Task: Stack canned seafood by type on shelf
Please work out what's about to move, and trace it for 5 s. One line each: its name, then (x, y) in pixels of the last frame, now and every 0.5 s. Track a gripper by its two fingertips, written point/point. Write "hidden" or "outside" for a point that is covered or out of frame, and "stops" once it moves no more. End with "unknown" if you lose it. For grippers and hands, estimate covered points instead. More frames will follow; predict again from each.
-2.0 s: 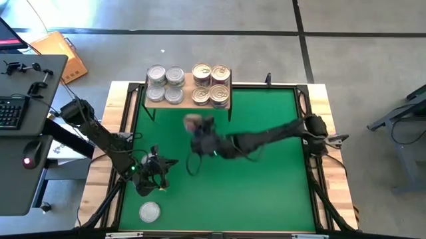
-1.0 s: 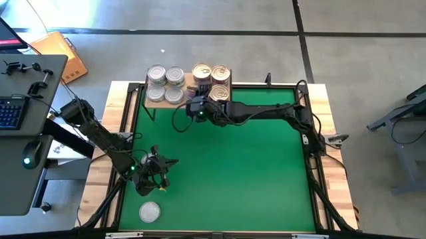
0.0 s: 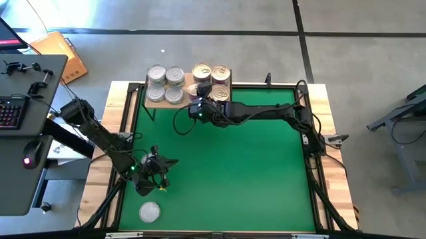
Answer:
robot's left gripper: (178, 161)/(178, 161) (178, 161)/(178, 161) (178, 161)/(178, 161) (178, 161)/(178, 161) (178, 161)/(178, 161) (180, 160)/(180, 160) (181, 160)/(181, 160) (182, 160)/(182, 160) (181, 166)/(181, 166) (146, 165)/(146, 165) (158, 163)/(158, 163)
robot's right gripper: (198, 100)/(198, 88) (199, 100)/(199, 87) (203, 99)/(202, 85) (203, 102)/(202, 88) (201, 141)/(198, 125) (218, 126)/(219, 116) (218, 113)/(220, 107) (208, 140)/(209, 134) (213, 167)/(214, 161) (215, 164)/(217, 159) (213, 163)/(214, 157)

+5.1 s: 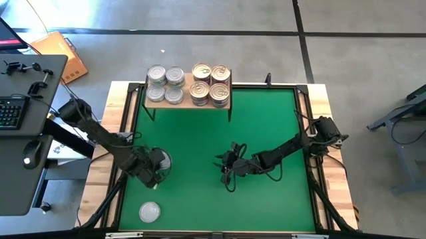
silver can: (160, 160) (161, 164) (168, 161) (180, 164) (184, 164) (187, 164) stops
robot's left gripper: (159, 164)/(159, 164) (154, 169)/(154, 169) (160, 165)/(160, 165) (186, 172)/(186, 172) (180, 156)/(180, 156) (185, 157)/(185, 157) stops
robot's right gripper: (213, 163)/(214, 157) (214, 164)/(215, 158) (213, 160)/(215, 155) (204, 160)/(206, 155) (200, 167)/(201, 161) (195, 171)/(194, 162) (195, 174)/(192, 163) (196, 177)/(193, 165) (196, 175)/(193, 163) (196, 174)/(193, 163) (194, 169)/(191, 158)

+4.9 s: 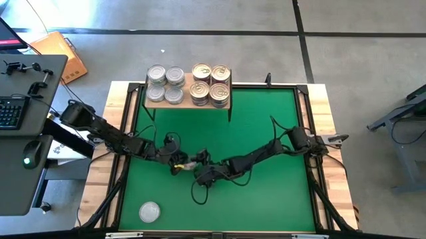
silver can: (189, 163) (189, 163) (189, 162) (188, 162) (188, 162) (182, 158) (171, 130) (160, 103) (155, 90) stops
robot's left gripper: (187, 155)/(187, 155) (187, 156)/(187, 156) (184, 161)/(184, 161) (188, 160)/(188, 171) (188, 159)/(188, 166) (183, 157)/(183, 162) (163, 112)/(165, 117) (151, 90)/(154, 94) (156, 87)/(159, 92) (155, 90)/(159, 98) (151, 85)/(157, 95)
robot's right gripper: (194, 170)/(191, 159) (192, 165)/(191, 158) (193, 164)/(193, 159) (192, 163)/(192, 158) (192, 163)/(192, 157) (202, 162)/(203, 154) (220, 166)/(221, 158) stops

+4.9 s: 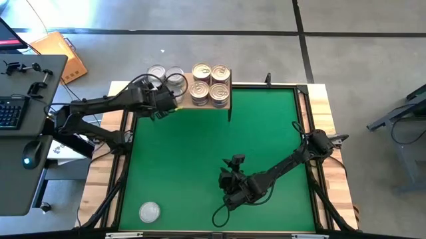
silver can: (150, 212) (150, 212) (150, 212) (150, 212) (156, 203) (166, 183) (170, 174) (181, 170) (183, 169) (185, 167) (185, 166)
robot's left gripper: (152, 87)/(158, 96) (153, 84)/(159, 94) (172, 141)/(173, 150) (144, 202)/(144, 205) (147, 206)/(147, 206) (180, 175)/(180, 175) (168, 170)/(168, 170) (185, 163)/(185, 163) (179, 164)/(179, 164) (180, 158)/(180, 158) (180, 158)/(180, 158)
robot's right gripper: (221, 167)/(223, 159) (221, 167)/(223, 159) (214, 167)/(216, 159) (209, 172)/(210, 163) (206, 173)/(207, 165) (206, 174)/(207, 165) (198, 181)/(198, 172) (192, 179)/(190, 169) (192, 181)/(189, 170) (192, 179)/(190, 167) (194, 170)/(193, 157)

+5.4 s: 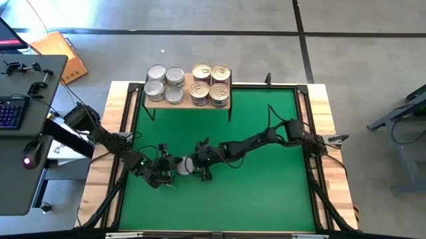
silver can: (184, 166) (180, 166) (178, 166) (178, 162) (178, 159) (176, 164) (175, 165) (176, 164) (180, 161) (182, 158) (181, 155)
robot's left gripper: (180, 158)/(180, 158) (182, 159)/(182, 159) (176, 165)/(176, 165) (168, 170)/(168, 170) (177, 166)/(177, 166) (171, 173)/(171, 173) (161, 169)/(161, 169) (168, 167)/(168, 167) (173, 164)/(173, 164) stops
robot's right gripper: (193, 172)/(191, 158) (186, 175)/(185, 161) (186, 174)/(186, 161) (185, 172)/(184, 157) (182, 170)/(182, 154) (184, 173)/(184, 161) (184, 170)/(185, 160) (180, 172)/(180, 155) (178, 172)/(177, 155) (189, 164)/(189, 147) (189, 162)/(189, 146)

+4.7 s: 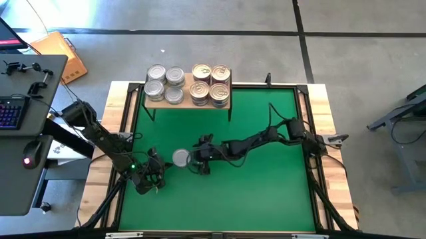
silver can: (182, 157) (181, 154) (181, 156) (181, 160) (177, 147) (170, 123) (169, 105) (168, 95) (168, 94) (167, 96) (166, 98)
robot's left gripper: (173, 165)/(173, 165) (174, 160)/(174, 160) (178, 164)/(178, 164) (170, 175)/(170, 175) (164, 169)/(164, 169) (165, 167)/(165, 167) stops
robot's right gripper: (192, 163)/(192, 147) (185, 164)/(186, 148) (182, 165)/(183, 150) (184, 169)/(185, 155) (180, 162)/(183, 147) (173, 117)/(178, 102) (173, 99)/(180, 86) (169, 101)/(176, 88) (168, 103)/(174, 90) (167, 104)/(173, 90) (166, 107)/(172, 93)

